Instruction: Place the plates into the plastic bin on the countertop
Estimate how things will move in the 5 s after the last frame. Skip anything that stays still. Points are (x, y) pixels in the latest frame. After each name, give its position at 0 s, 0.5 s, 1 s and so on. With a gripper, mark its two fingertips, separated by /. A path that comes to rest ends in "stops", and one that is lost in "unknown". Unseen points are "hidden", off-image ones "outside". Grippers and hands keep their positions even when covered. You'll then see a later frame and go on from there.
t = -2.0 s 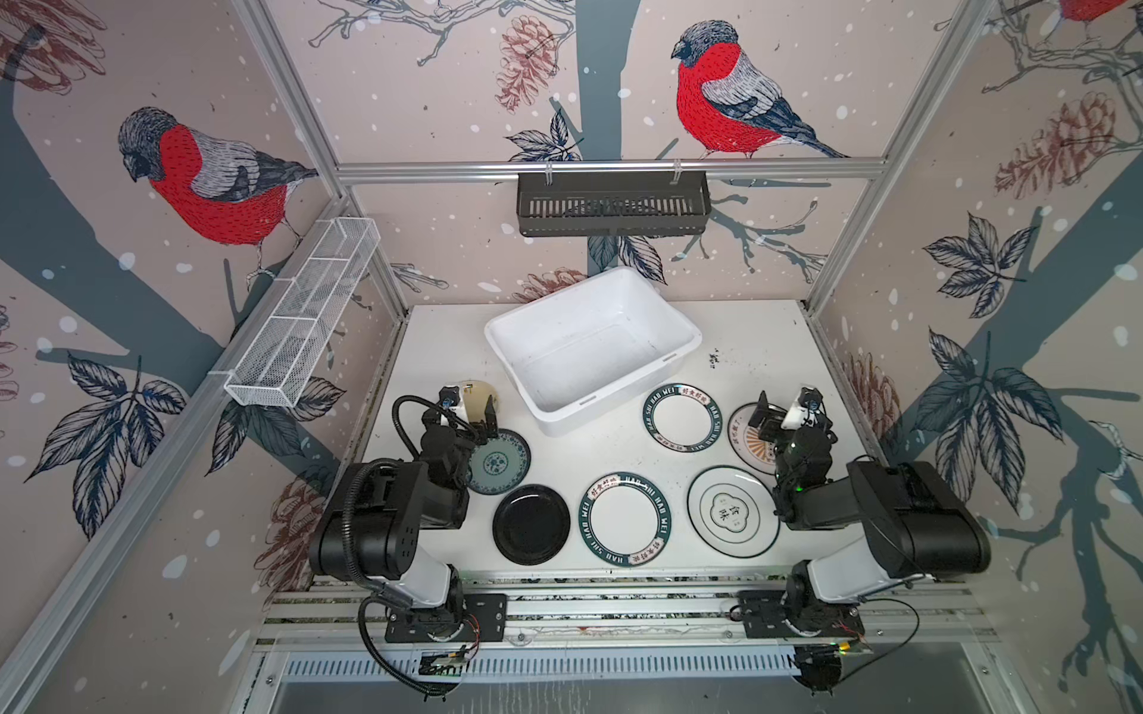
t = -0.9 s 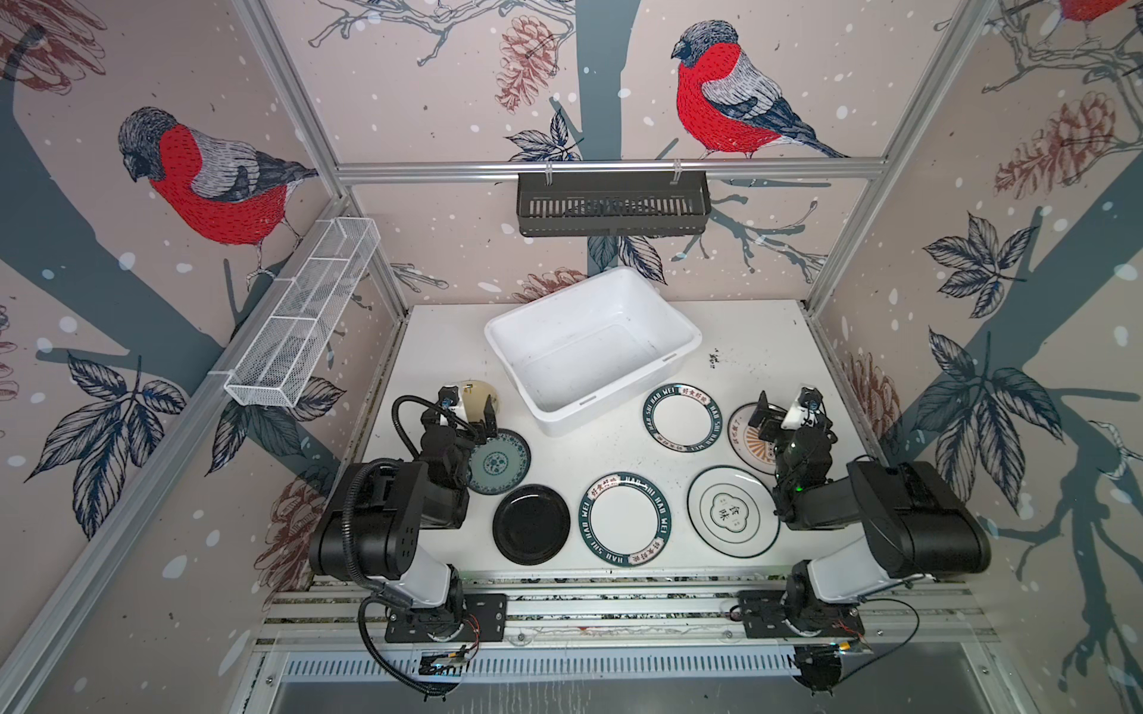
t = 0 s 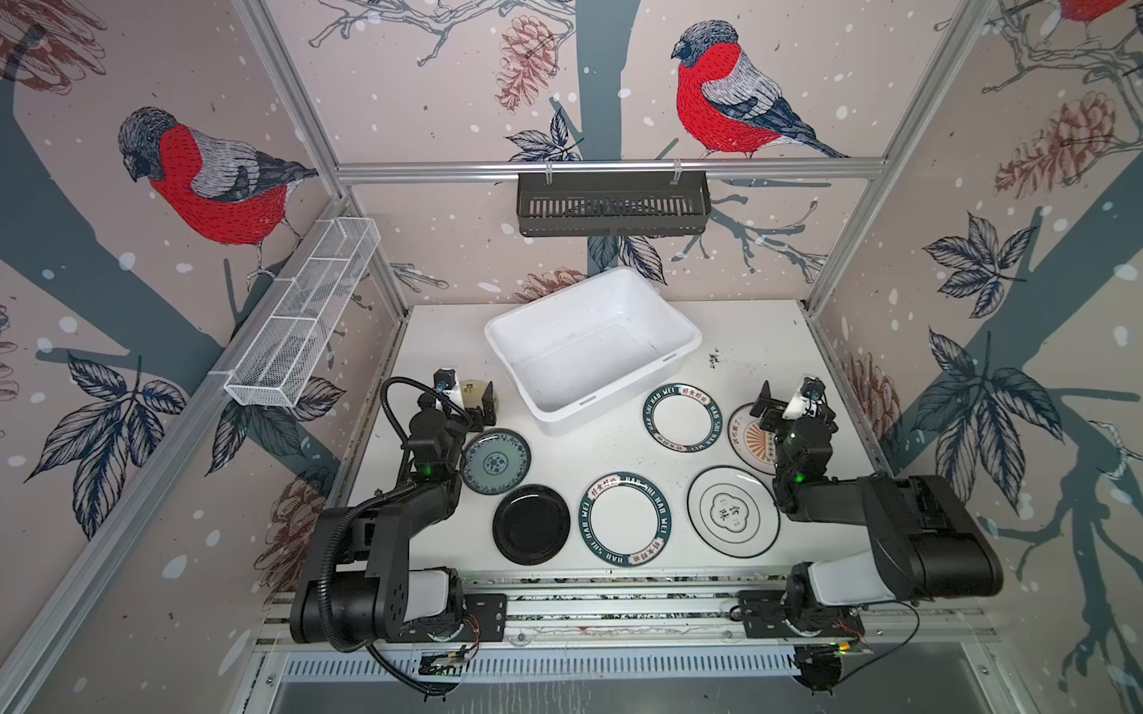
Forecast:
orange sunburst plate: (768, 437) (768, 437) (768, 437) (768, 437) (768, 437) (768, 437) (768, 437) (768, 437) (773, 438) (783, 430) (790, 401)
robot's left gripper: (444, 382)/(489, 384) (443, 374)/(486, 374) (431, 369)/(477, 371) (445, 332)/(490, 343) (476, 321)/(516, 333) (487, 323)/(525, 337) stops
robot's right gripper: (768, 381)/(812, 393) (770, 333)/(812, 350) (750, 367)/(780, 388) (796, 416)/(816, 447) (796, 455)/(812, 487) (789, 464)/(797, 489) (790, 459)/(793, 476) (791, 462)/(792, 469) (795, 467)/(795, 469) (806, 457)/(806, 458) (822, 433)/(822, 434)

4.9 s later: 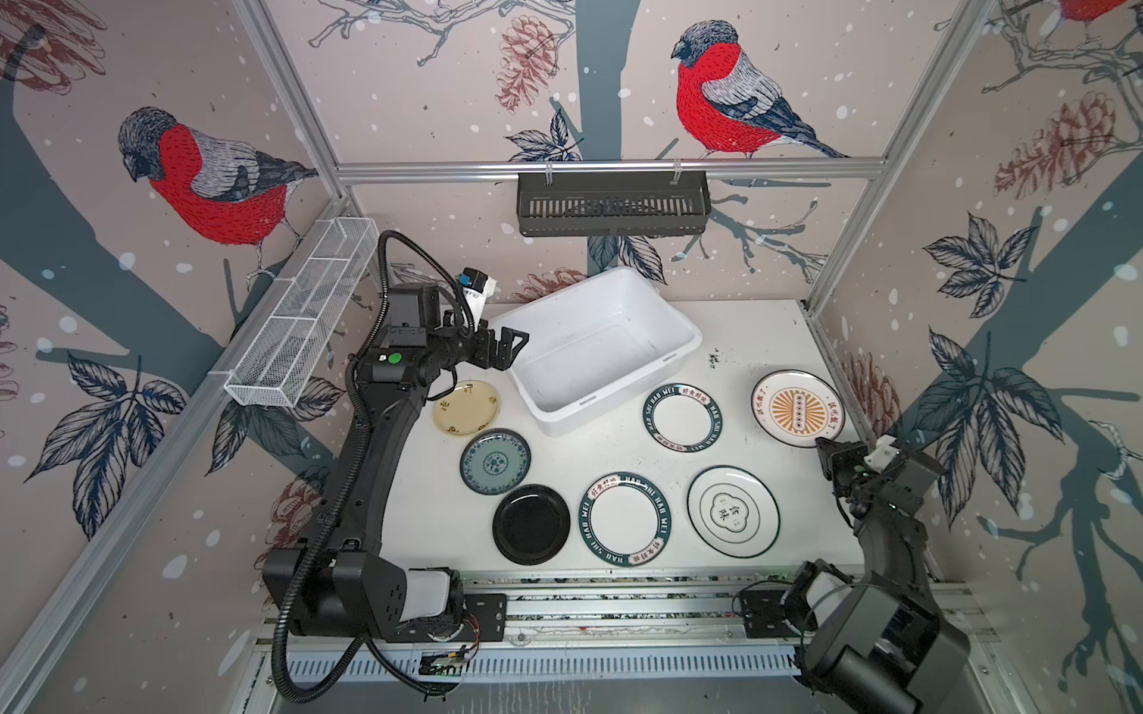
orange sunburst plate: (798, 409) (757, 369) (716, 330) (678, 292) (640, 298) (616, 312) (610, 320) (602, 325) (594, 333) (580, 341) (563, 352)
robot's left gripper: (488, 324)/(526, 337) (477, 324)/(518, 335) (458, 307)/(503, 319) (449, 287)/(496, 300) (451, 287)/(499, 301) (459, 296)/(505, 308) (452, 295)/(498, 305) stops
robot's right gripper: (821, 437)/(821, 438) (806, 414)/(806, 415) (750, 358)/(751, 359) (710, 297)/(711, 298) (671, 307)/(672, 308) (645, 318)/(646, 319) (638, 320)/(638, 321) (629, 325)/(630, 326) (624, 333)/(625, 333) (608, 338)/(609, 338) (592, 346)/(593, 347)

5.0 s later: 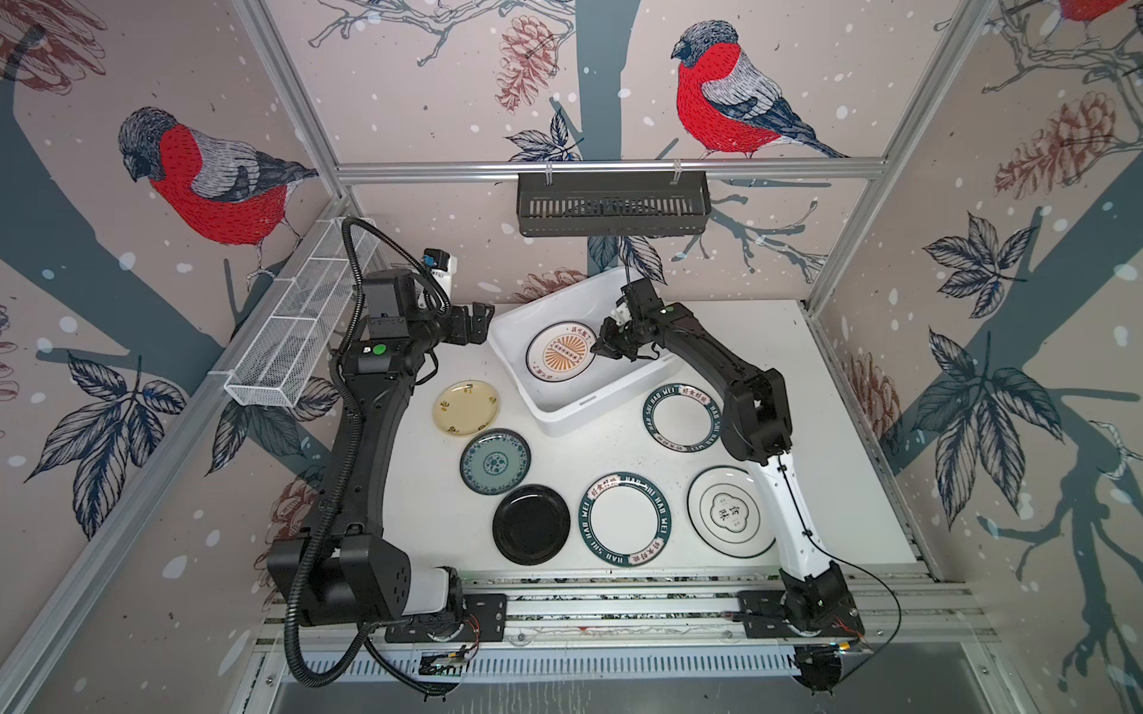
robot's left gripper: (447, 302)/(491, 309) (449, 304)/(493, 310) (450, 304)/(493, 311) (449, 305)/(493, 311) (449, 306)/(493, 312) (450, 307)/(493, 313) (451, 308)/(494, 314) (452, 307)/(495, 313) (450, 298)/(493, 306) (455, 294)/(498, 306) (481, 303)/(521, 320)
robot's right gripper: (592, 346)/(593, 347) (585, 354)/(585, 355) (584, 359)/(585, 360) (583, 359)/(585, 360) (582, 356)/(588, 360) (581, 355)/(587, 360) (583, 355)/(592, 362) (595, 334)/(604, 341) (615, 300)/(623, 306) (721, 371)/(729, 380) (737, 407)/(744, 419)

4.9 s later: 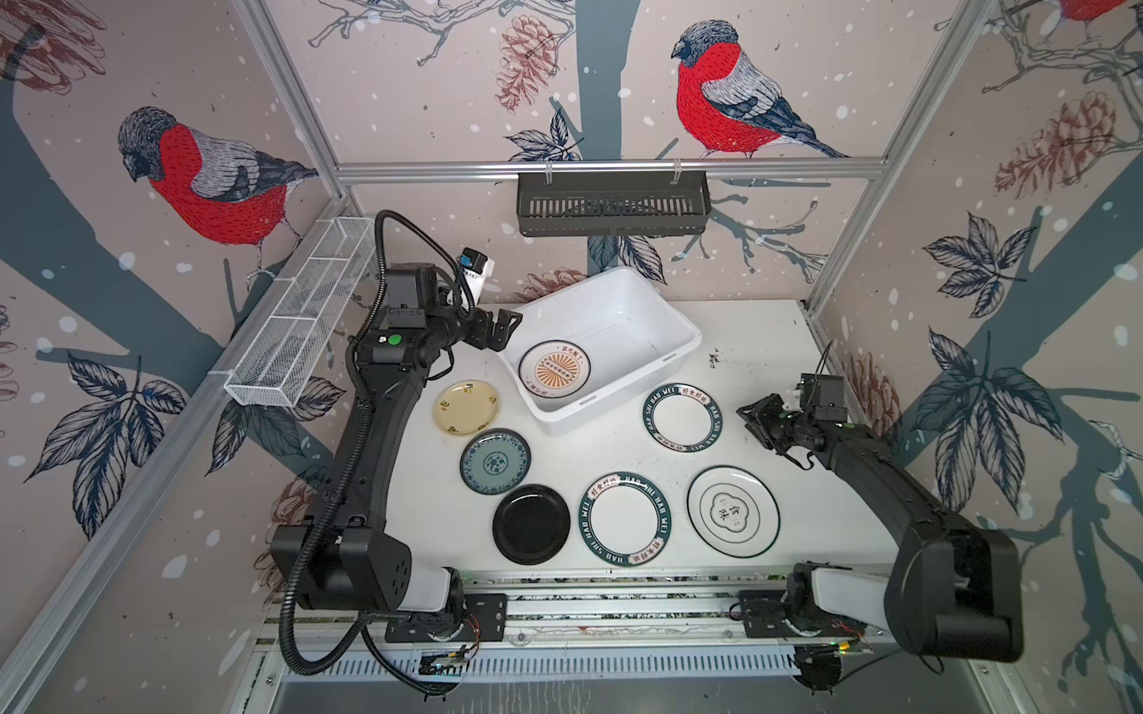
small green-rimmed plate: (682, 418) (682, 418) (682, 418) (679, 412) (680, 407) (695, 401) (701, 378) (672, 341) (603, 321) (576, 339) (565, 355)
robot's right gripper: (739, 408)/(746, 420) (728, 415)/(735, 425) (716, 417)/(722, 425) (713, 418)/(715, 421) (714, 416)/(715, 416) (732, 404)/(732, 404) (745, 385)/(746, 386) (707, 341)/(708, 342) (630, 313)/(631, 314) (601, 329)/(602, 329) (596, 341)/(596, 342)

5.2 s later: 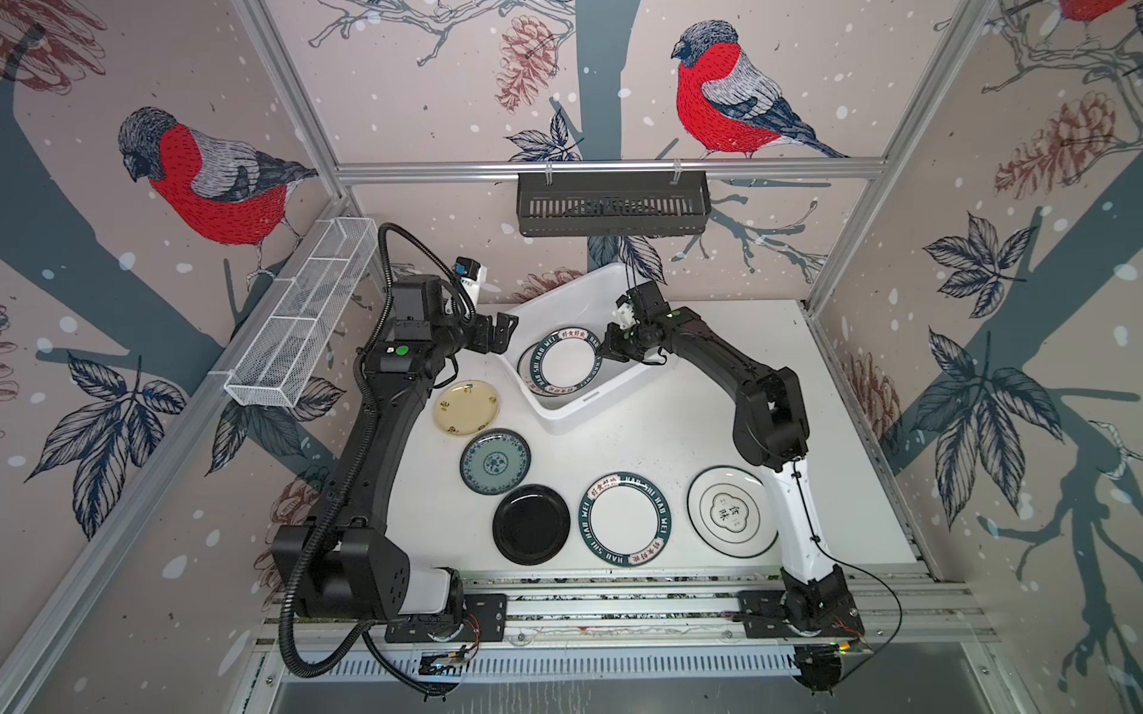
robot's right gripper: (598, 350)/(599, 350) (600, 357)/(601, 358) (592, 346)/(593, 346) (595, 351)/(596, 351) (596, 353)/(597, 353) (598, 355)/(599, 355) (596, 358)/(599, 360) (595, 354)/(601, 358) (599, 352)/(608, 357) (597, 336)/(606, 341) (615, 310)/(625, 315)

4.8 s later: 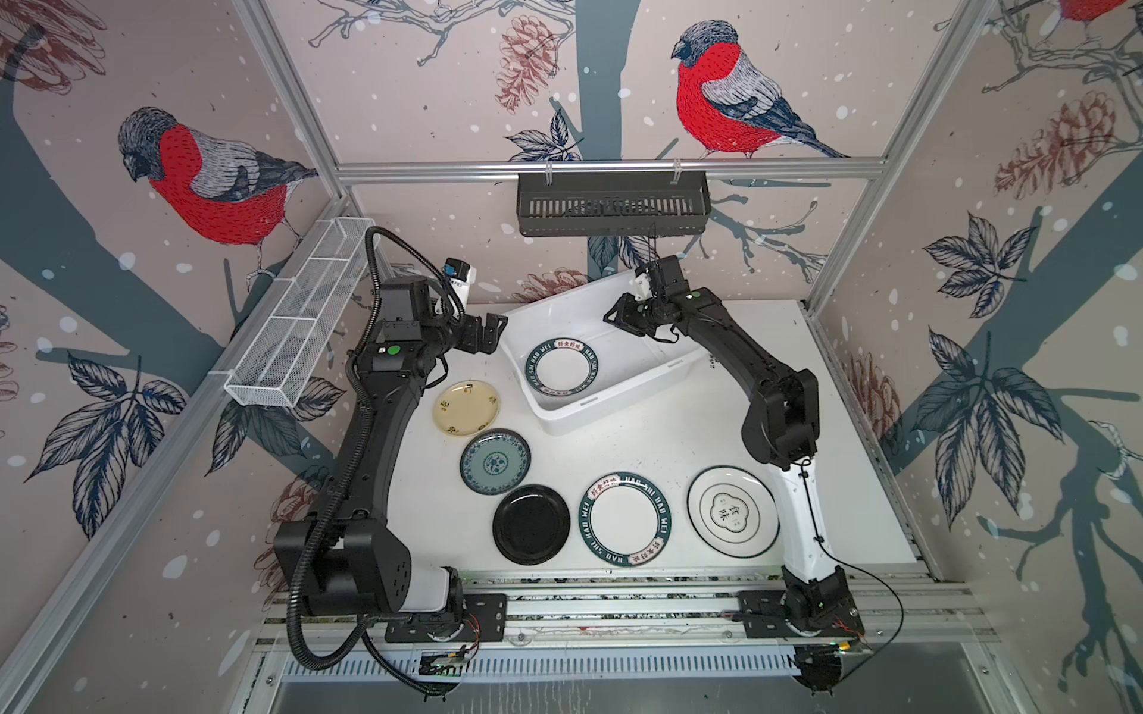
white plate with thin black rim: (732, 511) (732, 511) (732, 511) (732, 511) (732, 511) (729, 508) (714, 494) (700, 480) stops
robot's left gripper: (463, 308)/(505, 320) (469, 300)/(509, 318) (488, 312)/(525, 333) (491, 321)/(528, 343) (490, 328)/(528, 350) (489, 329)/(527, 350) (488, 328)/(526, 350) (485, 326)/(524, 347) stops
robot's right gripper: (606, 315)/(616, 320) (654, 332)/(667, 338) (765, 424)/(785, 454) (776, 483)/(797, 522) (759, 501)/(775, 537) (753, 502)/(768, 537) (745, 483)/(754, 509) (734, 466)/(744, 486) (732, 477)/(740, 491) (729, 479)/(734, 488) (730, 478)/(733, 484)

